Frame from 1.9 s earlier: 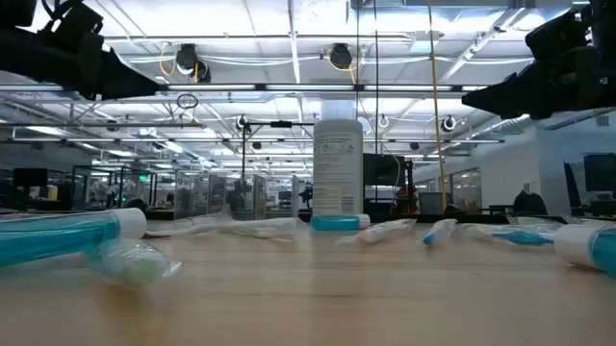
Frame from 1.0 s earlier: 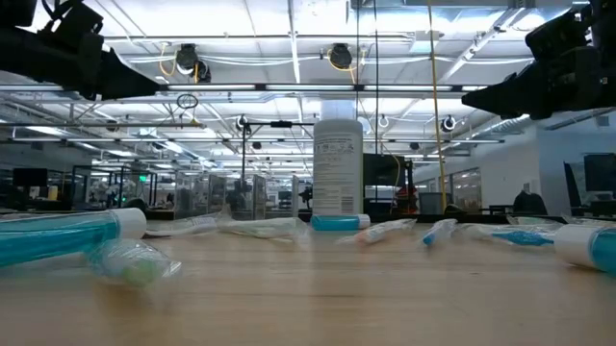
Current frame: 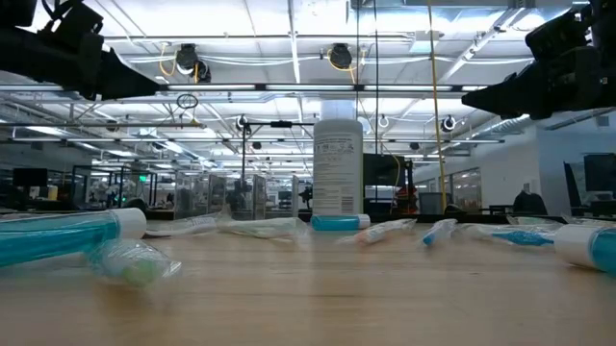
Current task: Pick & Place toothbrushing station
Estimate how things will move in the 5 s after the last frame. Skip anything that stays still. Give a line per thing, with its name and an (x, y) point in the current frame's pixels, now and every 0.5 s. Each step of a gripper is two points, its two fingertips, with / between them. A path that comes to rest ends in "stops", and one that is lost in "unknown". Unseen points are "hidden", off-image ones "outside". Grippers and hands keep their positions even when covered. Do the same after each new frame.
wrapped purple toothbrush: (34, 221) (34, 221) (34, 221) (34, 221) (34, 221) (34, 221) (34, 221) (35, 221) (38, 219) (40, 220) (50, 209)
robot's left gripper: (156, 91)/(160, 88) (157, 85)/(161, 83) (164, 81)/(165, 72) (149, 104)/(159, 101) (89, 161)/(107, 161) (38, 199)/(61, 201) (12, 222)/(37, 225) (44, 226)/(64, 227) (117, 215)/(128, 209) (110, 217)/(111, 215) (91, 236)/(93, 238)
robot's right gripper: (470, 108)/(467, 109) (473, 119)/(469, 120) (474, 125)/(470, 125) (474, 125)/(470, 125) (474, 126)/(470, 124) (474, 125)/(470, 123) (474, 126)/(470, 125) (475, 132)/(471, 131) (476, 139)/(472, 138) (477, 144)/(473, 144) (477, 145)/(473, 144)

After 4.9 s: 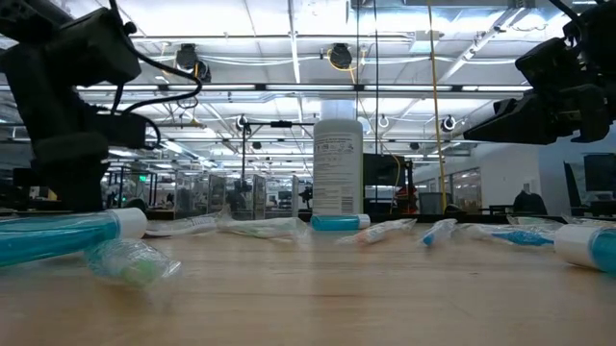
wrapped purple toothbrush: (37, 219) (106, 171) (195, 101) (206, 137) (214, 166) (214, 168) (216, 173) stops
robot's left gripper: (94, 233)/(96, 235) (110, 226)/(110, 226) (234, 72)/(234, 71) (232, 97)/(233, 97) (238, 126)/(241, 126) (216, 137)/(223, 139) (208, 101)/(221, 98) (206, 74)/(212, 63) (209, 80)/(216, 71) (221, 69)/(227, 61) (221, 69)/(227, 61)
robot's right gripper: (477, 145)/(473, 144) (476, 144)/(473, 144) (476, 144)/(473, 144) (476, 143)/(471, 141) (476, 143)/(471, 141) (476, 143)/(471, 141) (476, 143)/(471, 141) (467, 116)/(463, 116) (464, 80)/(458, 82) (392, 116)/(388, 117) (376, 127)/(373, 129)

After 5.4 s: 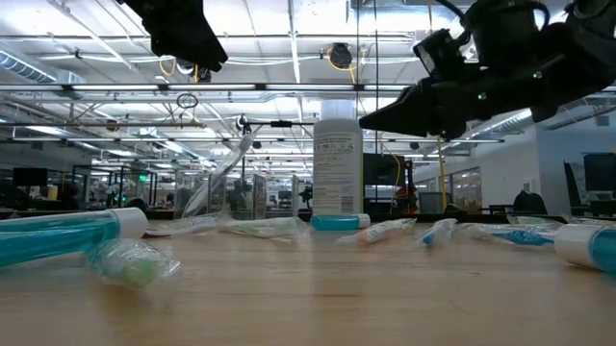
small blue mouthwash bottle: (340, 222) (340, 222) (340, 222) (334, 222) (334, 216) (334, 182) (286, 133) (255, 166) (238, 195) stops
robot's left gripper: (221, 69)/(227, 60) (226, 64)/(232, 54) (230, 59)/(236, 50) (230, 60)/(235, 50) (230, 59)/(235, 51) (230, 59)/(235, 52) (239, 55)/(245, 50) (224, 40)/(230, 34) (224, 43)/(230, 38) (218, 53)/(225, 47) (217, 49)/(223, 42)
robot's right gripper: (364, 124)/(364, 123) (366, 148)/(366, 147) (362, 206)/(360, 203) (365, 230)/(362, 228) (358, 221)/(355, 218) (367, 162)/(363, 155) (299, 120)/(293, 110) (278, 160)/(268, 151) (286, 153)/(277, 135) (338, 155)/(334, 142) (401, 188)/(405, 189)

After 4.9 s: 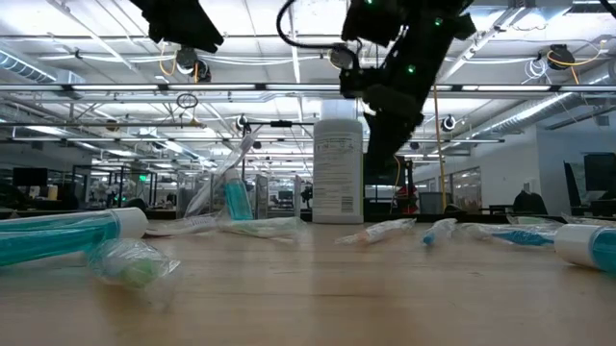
wrapped orange toothbrush: (378, 232) (378, 232) (376, 233) (358, 212) (321, 160) (283, 108) (283, 155) (291, 152) (296, 159) (292, 174) (292, 174)
robot's left gripper: (217, 51)/(223, 43) (217, 49)/(223, 41) (218, 48)/(224, 40) (218, 48)/(224, 40) (217, 50)/(223, 42) (218, 49)/(224, 41) (217, 49)/(223, 41) (209, 59)/(216, 50) (208, 77)/(217, 69) (215, 83)/(224, 73) (144, 158)/(145, 150)
robot's right gripper: (381, 175)/(385, 174) (392, 215)/(405, 220) (365, 231)/(374, 233) (336, 194)/(337, 194) (299, 37)/(299, 37) (289, 76)/(289, 76) (286, 117)/(286, 117) (299, 107)/(305, 106) (305, 100)/(312, 99) (307, 109)/(314, 107) (313, 122)/(319, 119)

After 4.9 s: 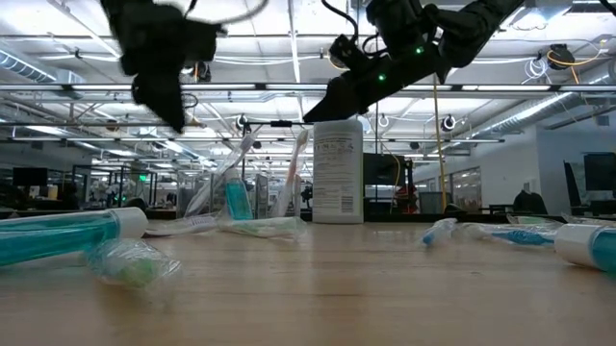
wrapped green and white toothbrush: hidden hidden hidden (173, 131) (215, 113) (220, 160) (211, 171) stops
robot's left gripper: (179, 135)/(182, 124) (82, 222)/(83, 226) (98, 226)/(97, 227) (204, 101)/(204, 101) (225, 93)/(226, 93) (238, 132)/(241, 132) (210, 152)/(216, 152) (209, 152)/(223, 151) (209, 156)/(222, 153) (204, 130)/(217, 124) (246, 94)/(255, 83)
robot's right gripper: (312, 120)/(318, 117) (312, 121)/(318, 119) (312, 121)/(318, 119) (310, 115)/(316, 113) (309, 113)/(315, 111) (309, 113)/(315, 111) (309, 113)/(315, 111) (310, 115)/(316, 112) (304, 111)/(309, 113) (304, 106)/(304, 111) (374, 155)/(371, 157)

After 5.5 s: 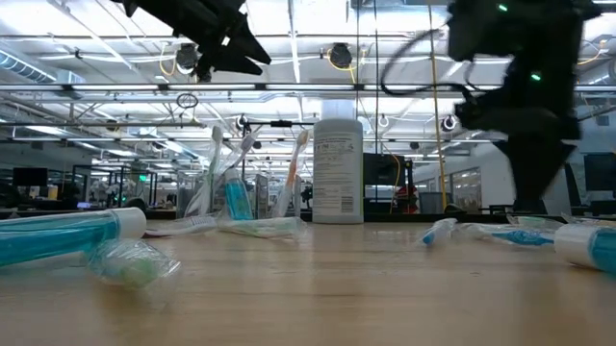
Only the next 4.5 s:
wrapped orange toothbrush: (292, 174) (292, 174) (292, 174) (292, 174) (291, 174) (289, 174) (284, 174) (276, 174) stops
wrapped green toothbrush: (542, 225) (535, 226) (482, 183) (372, 101) (306, 110) (287, 162) (286, 167) (282, 167) stops
robot's left gripper: (261, 72)/(269, 62) (259, 75)/(267, 65) (259, 75)/(267, 65) (245, 95)/(252, 88) (248, 91)/(256, 83) (246, 94)/(253, 87) (237, 103)/(246, 95) (222, 107)/(230, 97) (168, 168)/(172, 161) (149, 229)/(156, 229)
robot's right gripper: (536, 195)/(544, 190) (568, 238)/(578, 230) (489, 204)/(490, 204) (361, 28)/(362, 28) (292, 94)/(293, 94) (294, 148)/(296, 148) (299, 145)/(307, 144) (339, 106)/(344, 102) (360, 89)/(365, 87) (359, 87)/(364, 86)

